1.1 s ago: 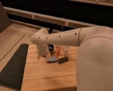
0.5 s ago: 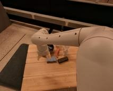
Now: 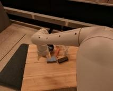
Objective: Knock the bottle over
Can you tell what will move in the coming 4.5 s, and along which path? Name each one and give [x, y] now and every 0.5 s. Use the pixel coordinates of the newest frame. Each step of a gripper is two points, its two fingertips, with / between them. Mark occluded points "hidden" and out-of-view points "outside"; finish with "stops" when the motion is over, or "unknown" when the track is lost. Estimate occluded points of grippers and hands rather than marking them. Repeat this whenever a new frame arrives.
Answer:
clear plastic bottle: [66, 50] [66, 50] [66, 50] [66, 50] [66, 50] [66, 50] [66, 50] [66, 50] [66, 49] [66, 46]
robot's right gripper: [39, 60]/[50, 59] [39, 60]/[50, 59] [39, 60]/[50, 59] [40, 57]/[50, 56] [46, 53]/[57, 53] [50, 52]/[61, 53] [58, 52]/[68, 54] [59, 54]/[68, 55] [56, 52]/[64, 51] [54, 49]/[62, 47]

